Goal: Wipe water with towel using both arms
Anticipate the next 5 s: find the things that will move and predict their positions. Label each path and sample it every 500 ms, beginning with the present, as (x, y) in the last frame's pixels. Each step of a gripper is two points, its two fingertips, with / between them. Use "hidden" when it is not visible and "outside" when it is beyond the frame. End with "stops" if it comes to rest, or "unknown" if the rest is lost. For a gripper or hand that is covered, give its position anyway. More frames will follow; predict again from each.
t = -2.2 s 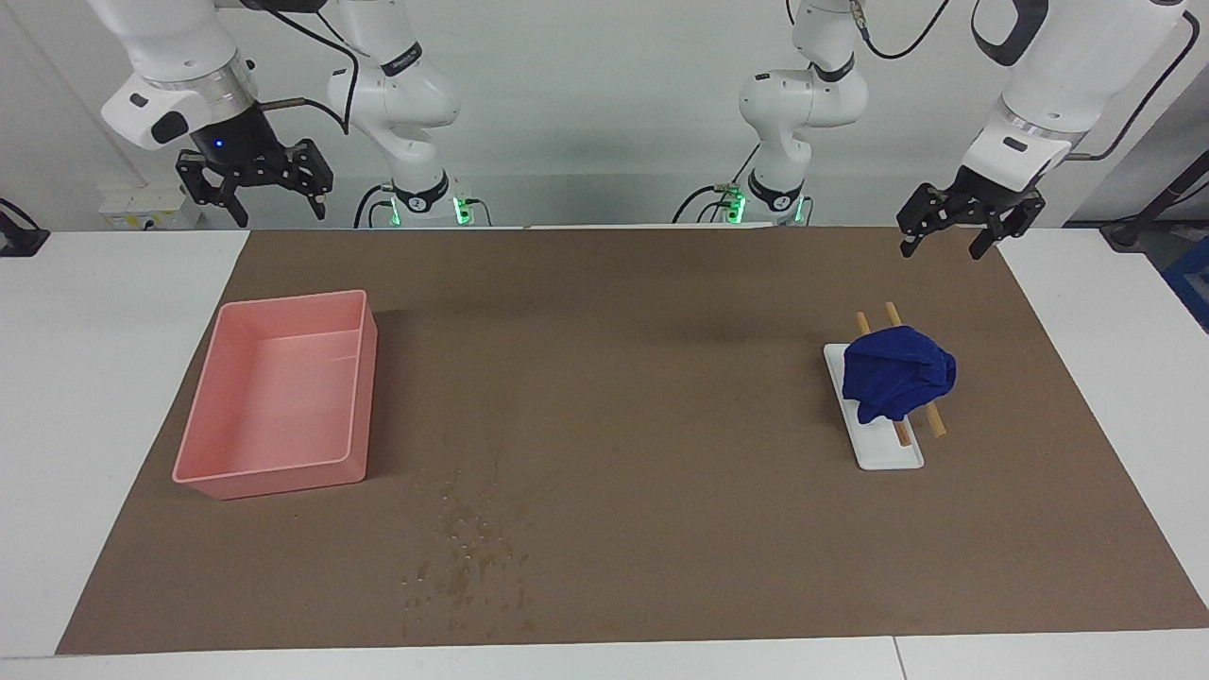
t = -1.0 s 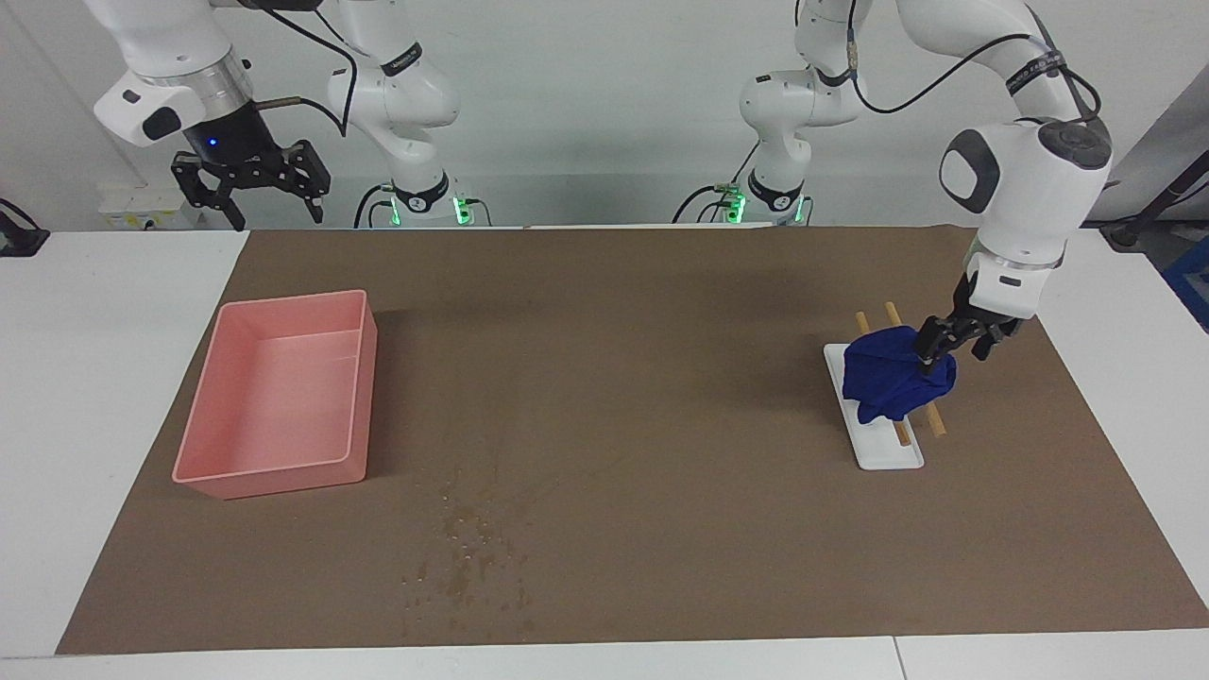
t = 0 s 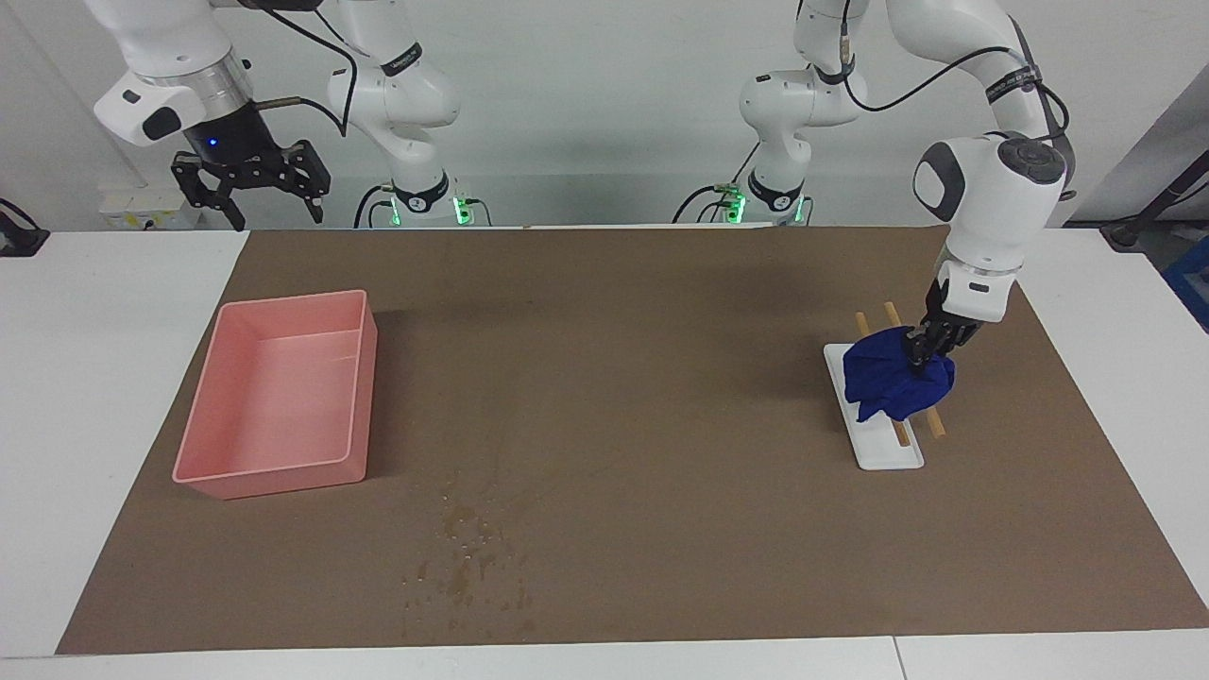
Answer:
blue towel: (897, 374) (901, 361) (854, 338) (715, 303) (658, 298) (631, 297) (609, 288) (589, 278) (583, 277) stops
robot's left gripper: (917, 372)/(933, 366) (922, 355)/(930, 351) (880, 328)/(880, 322) (738, 295)/(739, 289) (673, 290)/(675, 284) (668, 293)/(668, 286) (613, 272)/(612, 266) (592, 264)/(591, 258) (587, 263)/(586, 256) (588, 264)/(586, 258) (600, 269)/(596, 252)
robot's right gripper: (243, 225)/(316, 218) (243, 225)/(316, 218) (241, 224)/(313, 217) (250, 223)/(322, 215) (276, 237)/(342, 230) (449, 258)/(474, 269) (554, 267)/(551, 297) (582, 266)/(582, 300) (589, 262)/(591, 292) (598, 274)/(599, 288) (602, 276)/(604, 280)

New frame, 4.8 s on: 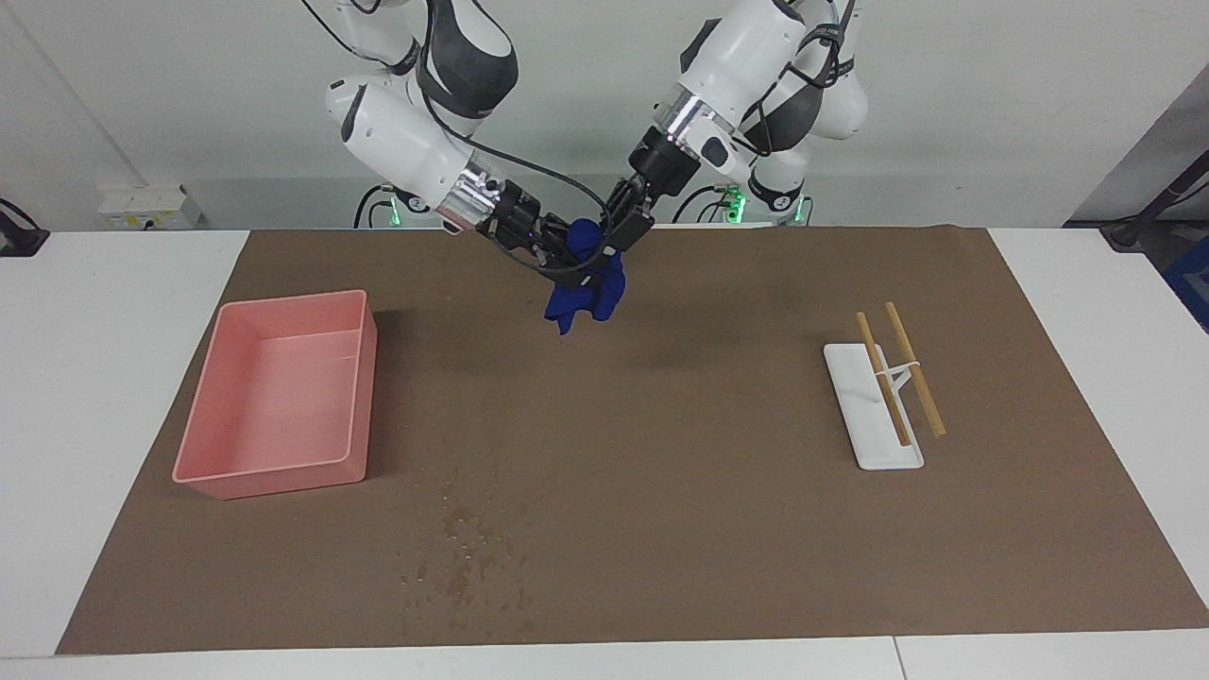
blue towel: (584, 276) (563, 278) (451, 351) (444, 475) (446, 528) (489, 544) (547, 518) (489, 552) (455, 575) (441, 587) (495, 574)
robot's left gripper: (591, 266)/(589, 256) (660, 292)/(663, 272) (803, 332)/(832, 316) (863, 292)/(924, 288) (855, 297)/(919, 297) (861, 286)/(925, 285) (875, 243)/(942, 246) stops
robot's right gripper: (599, 275)/(601, 286) (569, 282)/(574, 284) (458, 350)/(465, 350) (449, 467)/(456, 466) (451, 518)/(459, 517) (497, 534)/(505, 533) (554, 517)/(561, 516) (483, 544)/(490, 541) (449, 569)/(457, 564) (434, 586)/(442, 582) (495, 573)/(501, 572)

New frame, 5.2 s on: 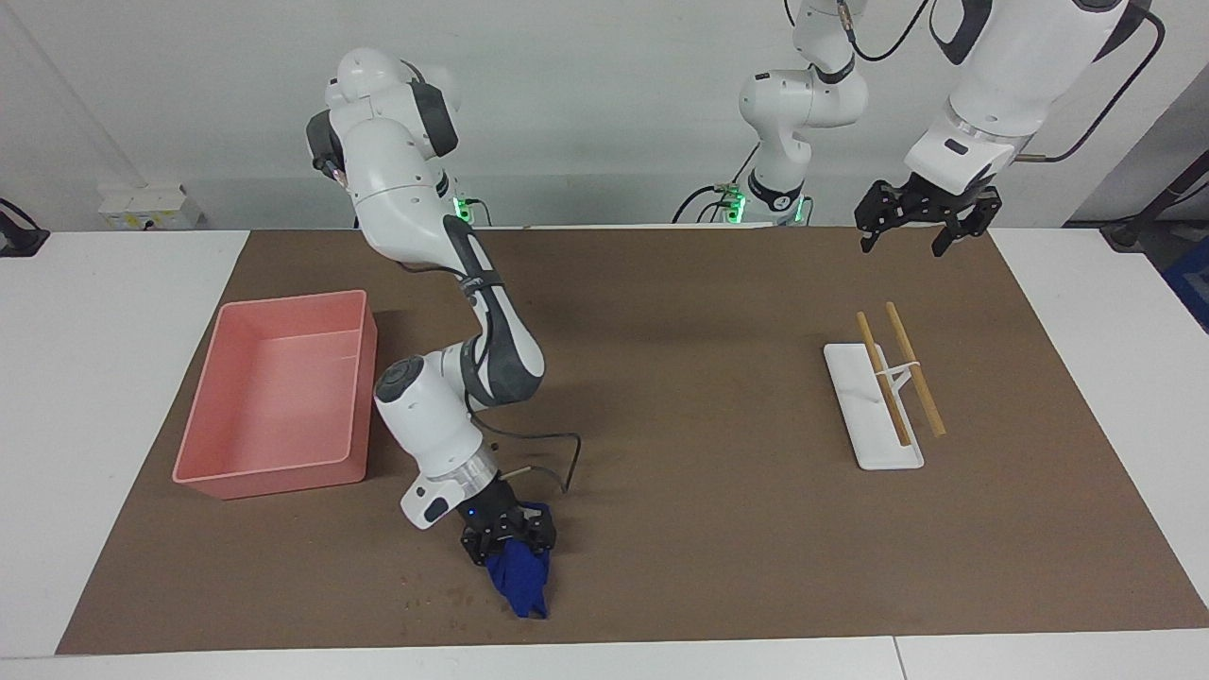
blue towel: (521, 567) (550, 552) (551, 528) (530, 504) (488, 494) (424, 456) (327, 422) (284, 418) (300, 422) stops
robot's right gripper: (527, 567)/(533, 565) (562, 555)/(568, 554) (554, 521)/(559, 520) (530, 491)/(535, 489) (475, 487)/(481, 485) (418, 456)/(423, 453) (318, 411)/(324, 408) (270, 415)/(275, 413) (260, 407)/(307, 388) (283, 333)/(354, 323) (296, 325)/(366, 316)

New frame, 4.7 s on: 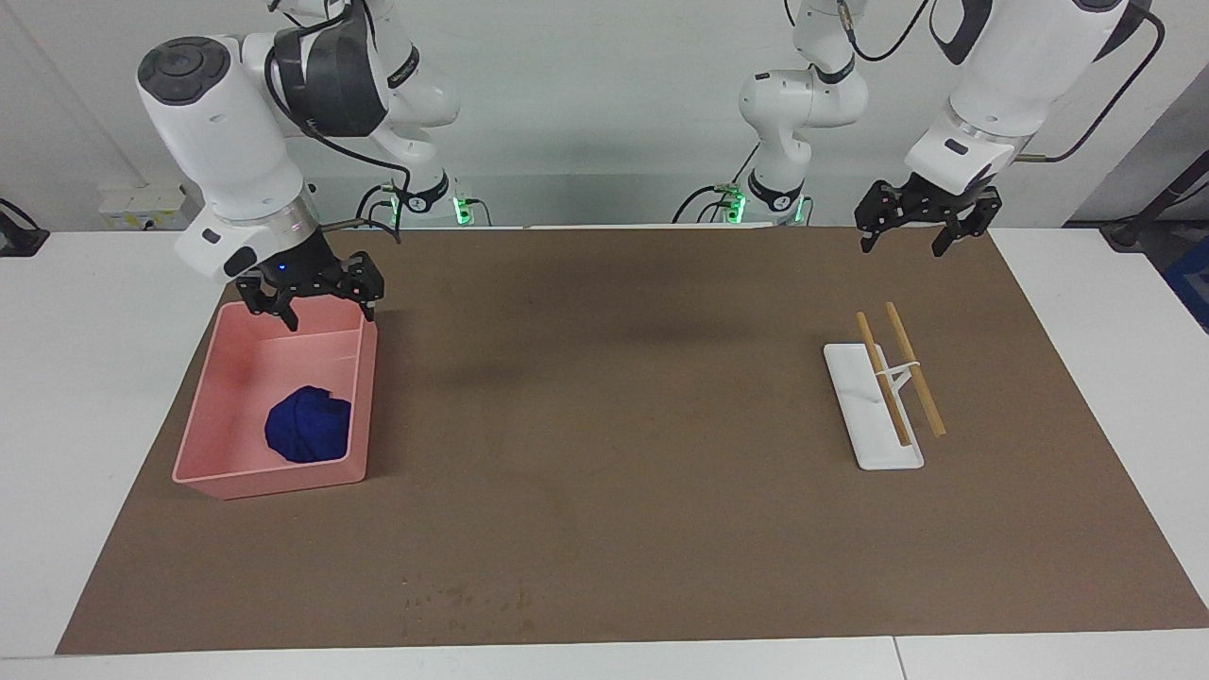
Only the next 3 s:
robot's right gripper: (296, 325)/(366, 316) (300, 325)/(369, 316) (286, 308)/(357, 300) (307, 309)/(378, 299) (289, 269)/(359, 262) (278, 254)/(349, 247) (284, 257)/(356, 250)

